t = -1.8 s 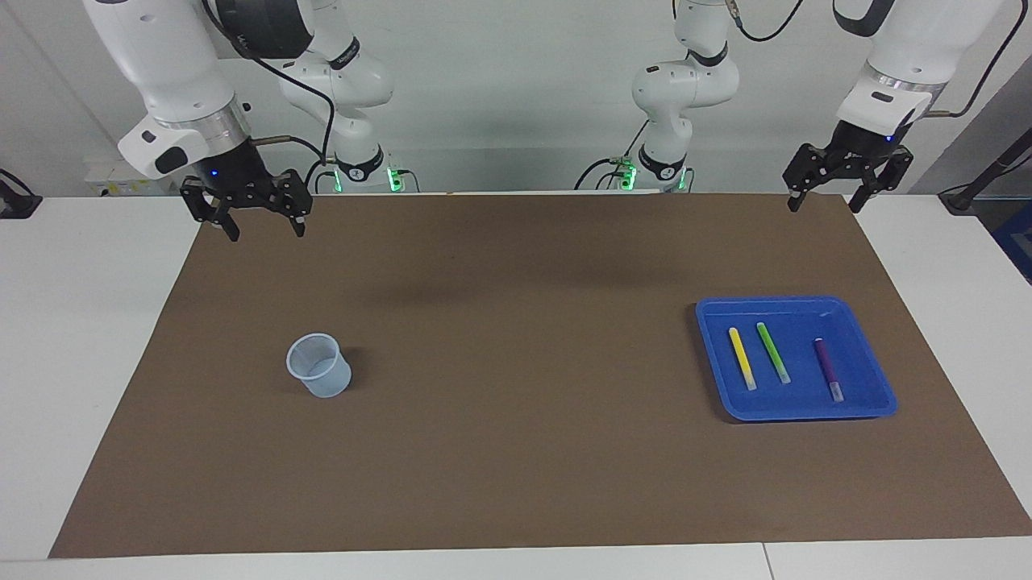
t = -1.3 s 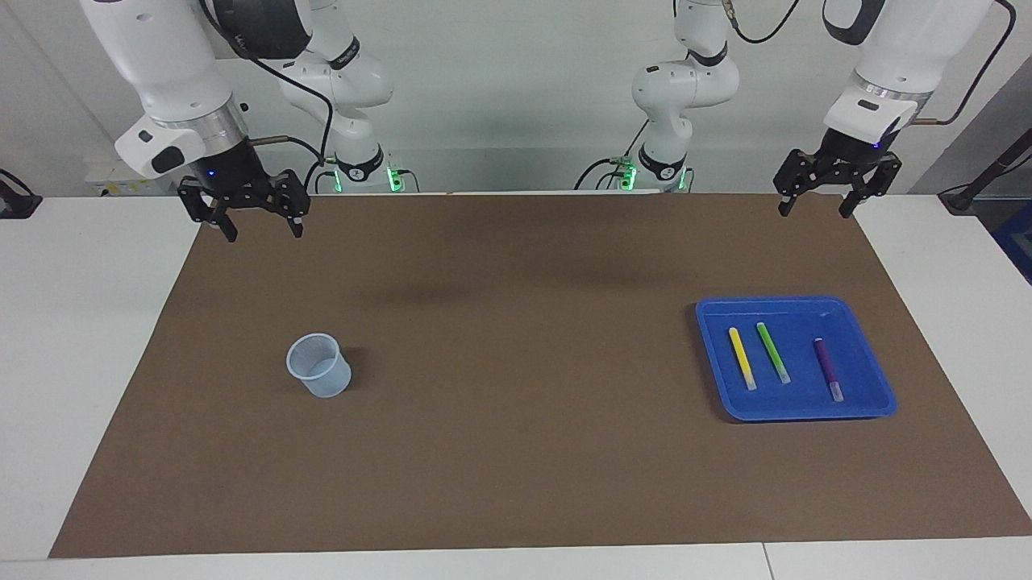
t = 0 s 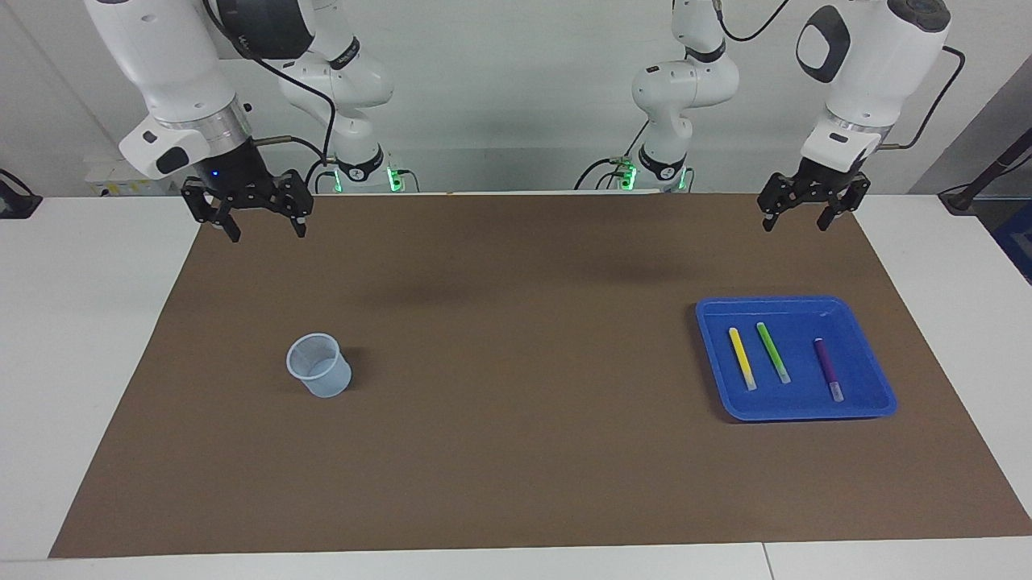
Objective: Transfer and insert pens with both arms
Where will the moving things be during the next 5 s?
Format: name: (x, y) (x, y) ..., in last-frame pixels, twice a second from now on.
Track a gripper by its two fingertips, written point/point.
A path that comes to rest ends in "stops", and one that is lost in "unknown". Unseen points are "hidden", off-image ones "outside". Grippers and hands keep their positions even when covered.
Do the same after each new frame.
robot's left gripper: (770, 228)/(821, 227) (791, 253)/(838, 248) (783, 292)/(828, 288) (796, 306)/(839, 300) (824, 342)/(866, 335) (824, 369)/(864, 362) (833, 381)/(873, 375) (831, 382)/(868, 376) (823, 379)/(854, 375) (824, 377)/(842, 374) (827, 376)/(834, 375)

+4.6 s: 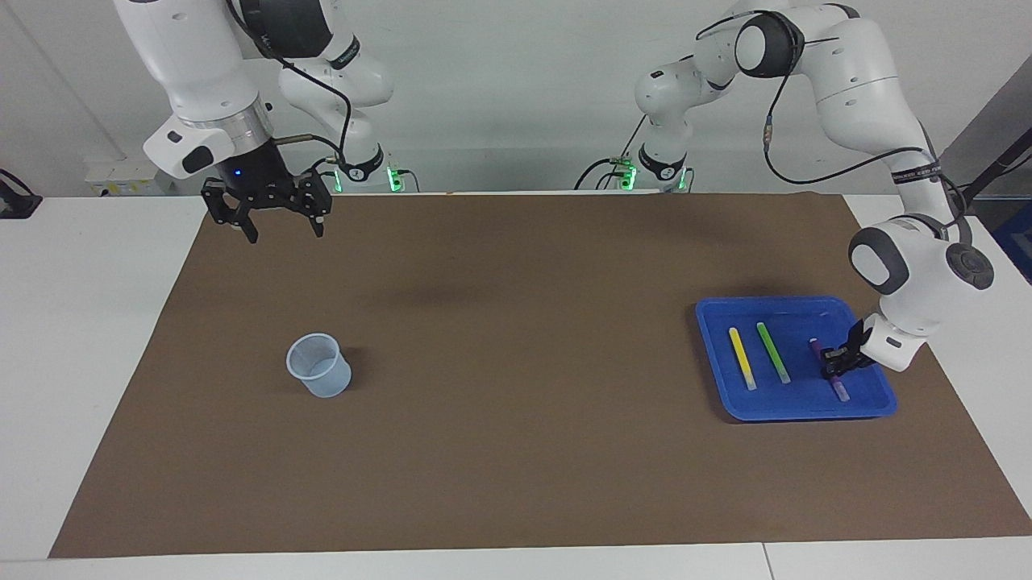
purple pen: (829, 369) (827, 364) (832, 346) (781, 317) (702, 299) (652, 292) (593, 295) (570, 295) stops
robot's left gripper: (828, 377)/(837, 375) (825, 372)/(832, 371) (833, 354)/(840, 353) (787, 324)/(794, 321) (704, 309)/(708, 304) (655, 302)/(657, 295) (599, 305)/(599, 298) (573, 305)/(572, 297) stops
robot's right gripper: (257, 238)/(318, 233) (257, 238)/(319, 233) (277, 238)/(336, 234) (296, 236)/(349, 234) (358, 244)/(399, 247) (439, 252)/(468, 264) (497, 258)/(523, 271) (526, 273)/(550, 287) (538, 274)/(558, 284) (545, 280)/(556, 286) (549, 283)/(553, 286)

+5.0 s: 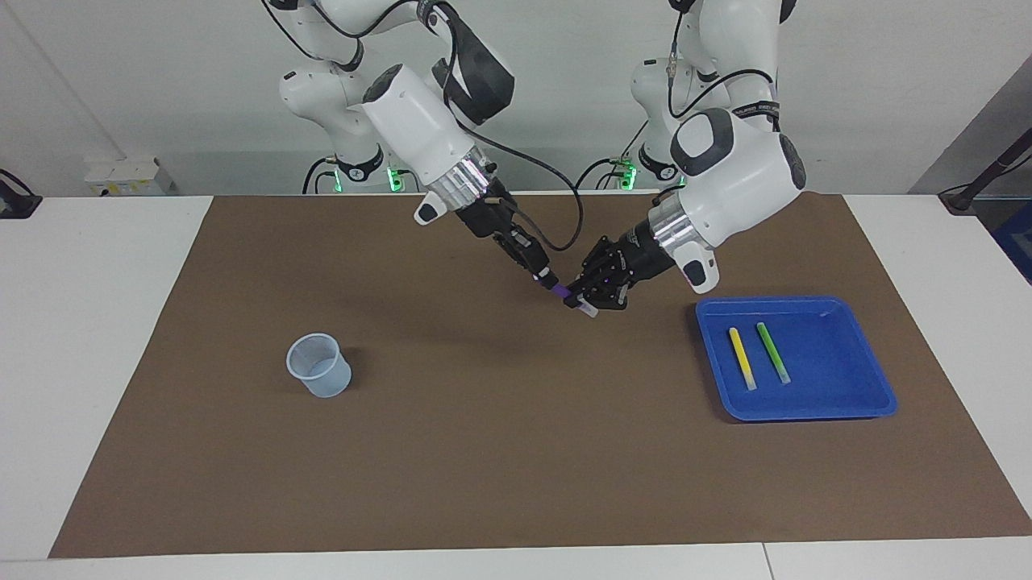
purple pen: (566, 293) (567, 295) (564, 297) (512, 308) (452, 320) (393, 322) (326, 328) (301, 343) (303, 360) stops
robot's left gripper: (569, 305)/(569, 297) (571, 307)/(570, 297) (581, 318)/(576, 278) (603, 308)/(614, 273) (629, 305)/(660, 282) (692, 306)/(731, 296) (724, 315)/(768, 306) (747, 346)/(789, 338) (785, 374)/(825, 366) (783, 376)/(820, 369) (775, 372)/(805, 366)
robot's right gripper: (549, 283)/(553, 286) (549, 284)/(553, 287) (545, 286)/(551, 287) (496, 307)/(504, 305) (438, 318)/(448, 315) (378, 323)/(388, 319) (309, 323)/(320, 319) (293, 342)/(305, 338) (292, 351)/(302, 347) (283, 352)/(319, 341) (268, 319)/(325, 301)

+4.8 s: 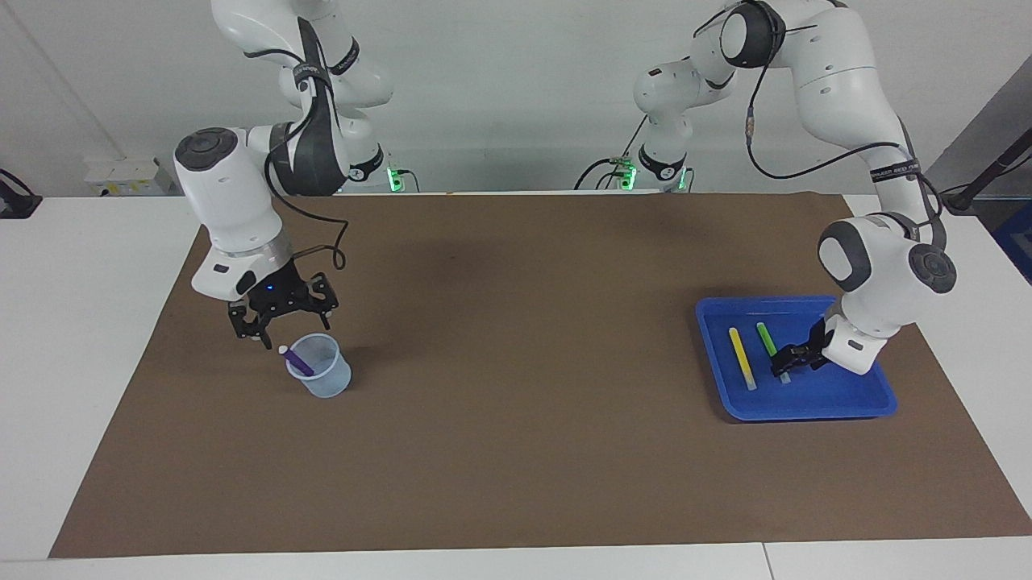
green pen: (772, 353) (772, 353) (773, 352) (779, 340) (796, 308) (794, 274) (727, 234) (684, 229) (612, 244) (589, 246) (580, 246)
robot's left gripper: (777, 374)/(810, 367) (774, 369)/(797, 365) (779, 367)/(786, 366) (783, 362)/(789, 361) (808, 330)/(815, 329) (788, 270)/(795, 269) (718, 245)/(723, 241) (674, 247)/(675, 241) (628, 260)/(628, 254) (599, 260)/(598, 253) (592, 260)/(590, 252)
robot's right gripper: (269, 334)/(324, 317) (295, 281)/(353, 265) (323, 260)/(379, 248) (363, 242)/(415, 235) (406, 242)/(445, 243) (447, 234)/(473, 244) (472, 228)/(499, 241) (494, 223)/(519, 238) (528, 214)/(557, 226) (540, 228)/(568, 239) (544, 229)/(571, 240)

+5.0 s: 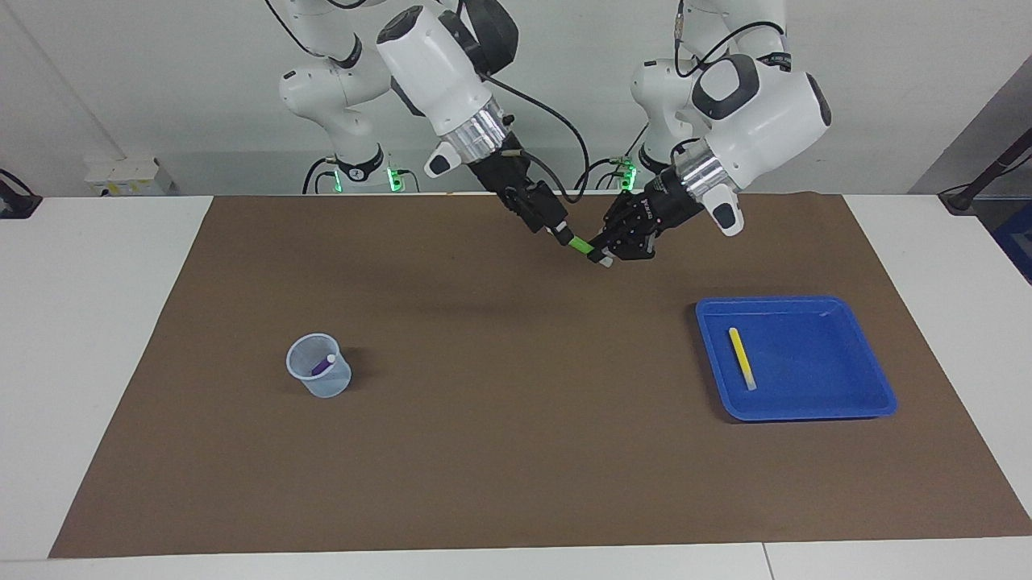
green pen: (580, 246) (579, 246) (579, 246) (580, 248) (562, 255) (507, 273) (406, 282) (319, 299) (296, 325) (299, 344) (314, 355)
robot's left gripper: (592, 260)/(590, 252) (592, 260)/(590, 253) (590, 260)/(589, 253) (595, 266)/(590, 246) (605, 269)/(599, 233) (613, 266)/(630, 240) (653, 266)/(691, 252) (713, 299)/(756, 290) (748, 357)/(790, 350) (740, 377)/(780, 372) (744, 378)/(780, 373)
robot's right gripper: (544, 229)/(571, 240) (554, 232)/(571, 239) (559, 238)/(565, 240) (558, 239)/(563, 241) (546, 246)/(553, 247) (472, 275)/(481, 274) (397, 282)/(408, 280) (299, 295)/(310, 292) (289, 329)/(300, 326) (290, 341)/(300, 338) (300, 340)/(312, 337)

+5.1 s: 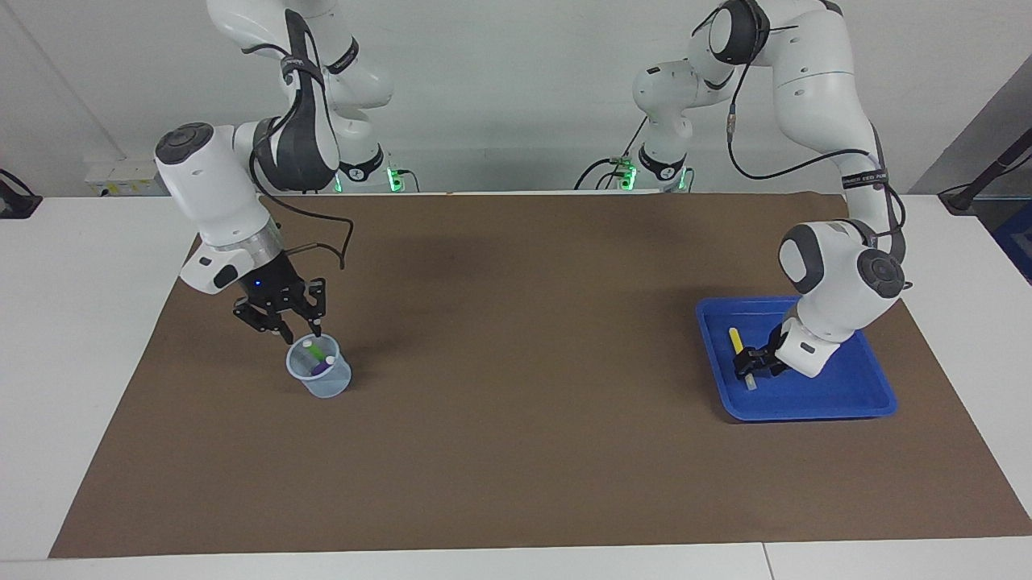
yellow pen: (742, 358) (744, 358) (756, 355) (773, 343) (789, 281) (770, 207) (714, 210) (659, 213) (617, 220) (604, 221) (600, 221)
robot's left gripper: (741, 378)/(775, 374) (745, 378)/(760, 377) (750, 375)/(757, 375) (786, 361)/(793, 360) (802, 269)/(810, 267) (779, 225)/(786, 223) (728, 225)/(734, 221) (674, 232)/(675, 226) (633, 239)/(633, 232) (618, 239)/(617, 232) (607, 239)/(606, 232)
robot's right gripper: (295, 341)/(317, 335) (272, 330)/(326, 316) (267, 260)/(326, 244) (319, 243)/(377, 233) (367, 245)/(415, 240) (444, 232)/(477, 236) (484, 219)/(513, 228) (521, 212)/(544, 226) (548, 214)/(575, 225) (559, 213)/(583, 225) (575, 212)/(598, 224)

